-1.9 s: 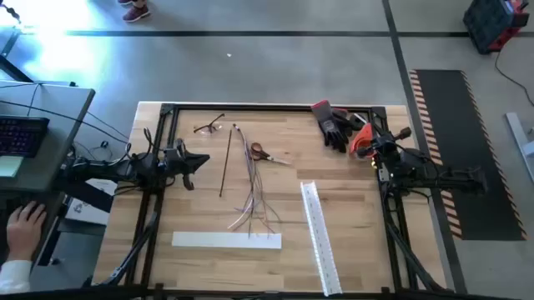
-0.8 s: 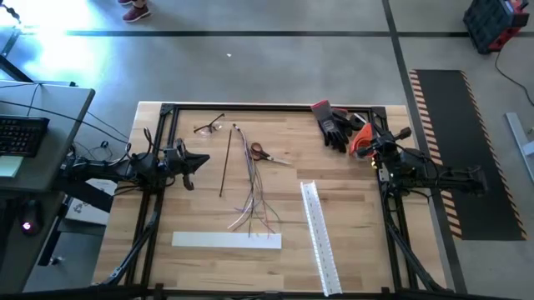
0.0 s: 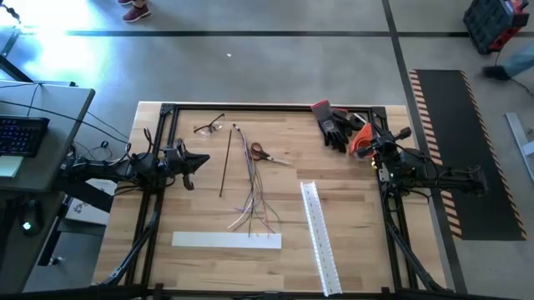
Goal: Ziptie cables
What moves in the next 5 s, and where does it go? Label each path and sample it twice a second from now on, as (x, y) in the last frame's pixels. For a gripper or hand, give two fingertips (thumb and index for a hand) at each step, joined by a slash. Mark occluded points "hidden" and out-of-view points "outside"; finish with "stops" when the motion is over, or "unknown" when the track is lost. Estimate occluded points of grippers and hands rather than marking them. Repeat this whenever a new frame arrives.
white slotted cable duct: (321, 238) (321, 238) (321, 238) (321, 238) (319, 221) (316, 200) (313, 178) (294, 138) (297, 137) stops
hand on the right: outside outside (514, 54)/(515, 60) (481, 42)/(483, 48) (440, 38)/(443, 44) (398, 37)/(402, 42) (357, 35)/(360, 40) (288, 17)/(290, 22) outside outside outside
robot's left gripper: (209, 157)/(209, 157) (209, 157)/(209, 157) (208, 154)/(208, 154) (208, 154)/(208, 154) (210, 158)/(210, 158) (210, 160)/(210, 160) (210, 160)/(210, 160) (210, 160)/(210, 160) (210, 161)/(210, 161) (210, 162)/(210, 162) (211, 182)/(211, 182)
robot's right gripper: (370, 122)/(370, 122) (355, 129)/(355, 129) (329, 182)/(329, 182) (317, 191)/(318, 186) (317, 203)/(323, 197) (320, 208)/(323, 205) (295, 166)/(295, 166) (273, 122)/(273, 122) (277, 125)/(278, 123) (267, 126)/(270, 117) (271, 200)/(269, 193)

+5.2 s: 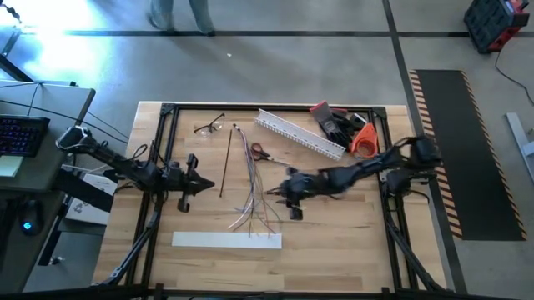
flat white duct cover: (227, 240) (227, 240) (227, 240) (227, 240) (227, 240) (228, 239) (230, 238) (234, 238) (231, 244) (232, 244) (245, 234)
robot's left gripper: (216, 184)/(216, 184) (253, 196)/(253, 199) (232, 228)/(232, 243) (217, 230)/(220, 246) (220, 230)/(221, 247) (223, 230)/(223, 245) (227, 231)/(228, 243) (234, 232)/(234, 235) (230, 243)/(227, 255) (223, 241)/(223, 254) (240, 229)/(242, 240)
robot's right gripper: (276, 201)/(276, 195) (287, 202)/(287, 196) (287, 204)/(287, 198) (285, 201)/(286, 195) (284, 194)/(285, 189) (284, 194)/(285, 189) (284, 203)/(284, 197) (279, 220)/(277, 214) (278, 222)/(277, 215) (261, 252)/(256, 235) (252, 243)/(248, 227)

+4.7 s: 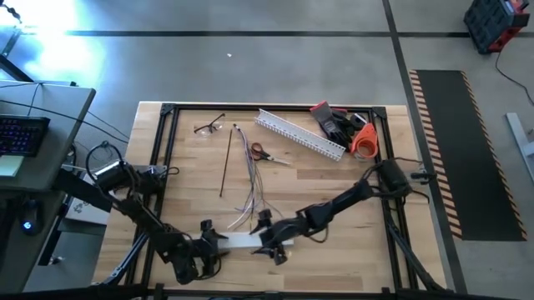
flat white duct cover: (239, 240) (249, 230) (251, 229) (259, 231) (262, 231) (261, 230) (260, 229) (259, 227) (264, 225) (284, 217) (324, 200)
robot's left gripper: (228, 235)/(229, 247) (242, 235)/(243, 246) (233, 237)/(235, 248) (234, 239)/(236, 249) stops
robot's right gripper: (255, 251)/(250, 234) (251, 239)/(248, 223) (257, 240)/(257, 224) (263, 237)/(260, 223) (250, 240)/(247, 226) (252, 241)/(248, 222) (252, 238)/(249, 227) (250, 233)/(249, 222) (250, 229)/(250, 217) (264, 221)/(266, 209) (312, 192)/(319, 183)

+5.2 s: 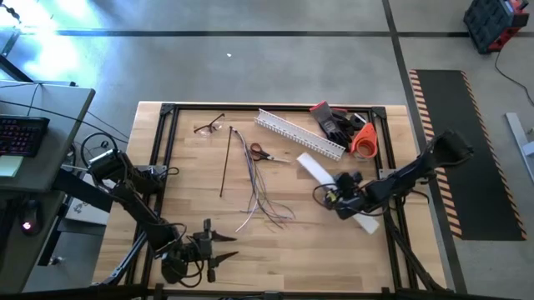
bundle of coloured wires: (256, 185) (256, 185) (256, 185) (256, 185) (256, 185) (256, 186) (257, 189) (259, 208) (259, 221) (261, 224) (264, 224)
robot's left gripper: (237, 241)/(238, 251) (237, 240)/(238, 251) (244, 210)/(248, 219) (238, 141)/(248, 146) (236, 137)/(248, 139) (235, 140)/(242, 141) (250, 137)/(250, 137) (257, 202)/(257, 202) (261, 231)/(261, 231) (261, 233)/(261, 234) (262, 225)/(262, 232)
robot's right gripper: (324, 185)/(332, 179) (324, 186)/(337, 177) (302, 190)/(312, 175) (301, 202)/(310, 187) (300, 210)/(308, 195) (299, 211)/(307, 196) (295, 210)/(303, 195) (283, 227)/(285, 206) (268, 244)/(266, 226) (262, 240)/(261, 235) (271, 230)/(271, 229)

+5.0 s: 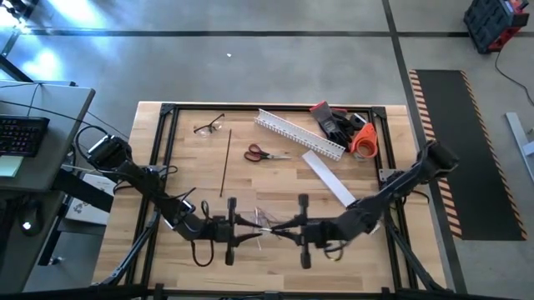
bundle of coloured wires: (264, 224) (267, 220) (269, 215) (273, 216) (276, 216) (277, 219) (268, 215) (261, 209) (257, 204) stops
robot's left gripper: (262, 225)/(262, 232) (270, 210)/(271, 226) (269, 205)/(271, 222) (269, 179)/(278, 191) (266, 173)/(274, 182) (260, 186)/(263, 189) (248, 207)/(248, 207) (254, 224)/(254, 224) (243, 206)/(243, 206) (207, 205)/(207, 205) (216, 207)/(216, 207)
robot's right gripper: (271, 230)/(271, 229) (277, 221)/(277, 220) (279, 212)/(279, 212) (281, 215)/(281, 215) (301, 234)/(301, 234) (316, 240)/(316, 239) (299, 209)/(299, 209) (297, 208)/(297, 208) (293, 204)/(293, 204) (288, 196)/(288, 196) (300, 196)/(300, 196)

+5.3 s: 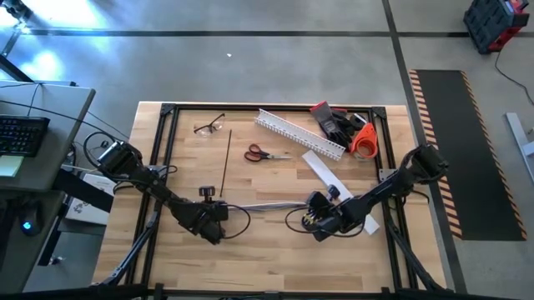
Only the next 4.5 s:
robot's left gripper: (215, 206)/(215, 207) (191, 192)/(192, 197) (213, 179)/(215, 182) (223, 171)/(227, 175) (228, 173)/(230, 176) (242, 186)/(243, 189) (241, 198)/(242, 201) (230, 205)/(231, 209) stops
robot's right gripper: (306, 201)/(306, 201) (309, 211)/(311, 208) (297, 224)/(301, 210) (294, 222)/(298, 210) (294, 222)/(298, 209) (289, 227)/(292, 214) (257, 204)/(261, 194) (243, 198)/(248, 190) (244, 193)/(247, 187) (247, 193)/(248, 192)

